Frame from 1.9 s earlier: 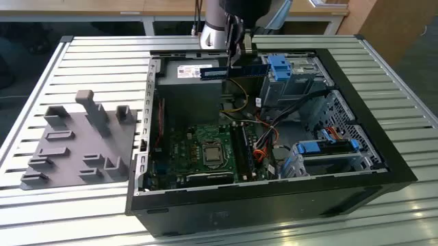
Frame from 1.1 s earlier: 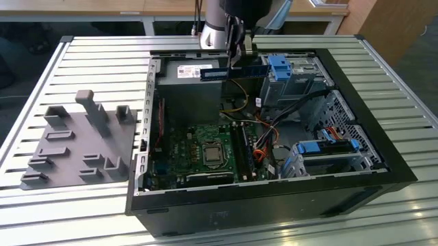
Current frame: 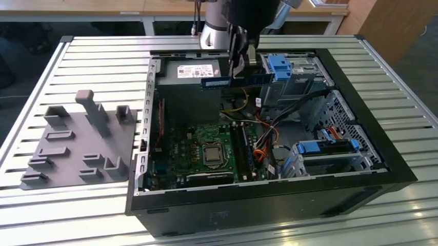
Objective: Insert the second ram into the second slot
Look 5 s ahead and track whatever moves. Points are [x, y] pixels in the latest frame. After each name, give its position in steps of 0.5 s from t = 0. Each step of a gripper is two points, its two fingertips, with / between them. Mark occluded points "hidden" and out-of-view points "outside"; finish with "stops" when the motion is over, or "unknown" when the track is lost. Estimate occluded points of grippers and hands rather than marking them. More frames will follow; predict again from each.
blue RAM stick: [237, 81] [238, 84] [238, 87] [239, 89] [238, 90] [239, 94] [240, 97] [240, 99] [240, 101] [240, 103] [240, 104]
gripper: [235, 84]/[236, 85] [236, 88]/[237, 90] [237, 90]/[237, 92] [236, 91]/[237, 93] [236, 92]/[236, 93] [237, 95]/[237, 97] [237, 98]/[237, 100] [237, 100]/[237, 102] [237, 101]/[237, 103] stops

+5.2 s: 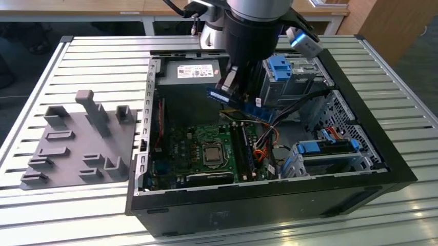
blue RAM stick: [240, 105] [240, 107] [240, 109] [239, 111] [239, 113] [238, 114] [238, 117] [238, 119] [239, 121] [239, 123] [239, 126]
gripper: [237, 105]/[236, 106] [237, 106]/[236, 108] [237, 108]/[236, 109] [237, 109]/[236, 110] [238, 111]/[236, 112] [238, 112]/[236, 113] [238, 114]/[236, 114] [238, 115]/[236, 116] [238, 116]/[236, 117] stops

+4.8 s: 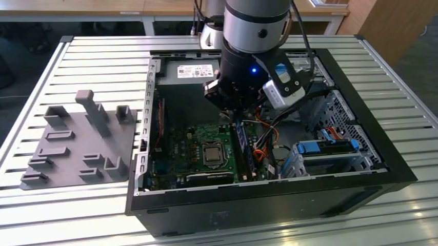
blue RAM stick: [239, 125] [238, 126] [240, 129] [241, 131] [241, 132] [241, 134] [242, 136] [242, 138] [243, 139] [243, 141] [242, 143]
gripper: [238, 119]/[236, 119] [238, 120]/[236, 120] [240, 122]/[238, 122] [241, 124]/[239, 124] [241, 127]/[239, 127] [241, 129]/[239, 129] [240, 131]/[238, 131] [240, 131]/[238, 131] [242, 133]/[240, 133] [241, 135]/[239, 136] [241, 138]/[239, 138]

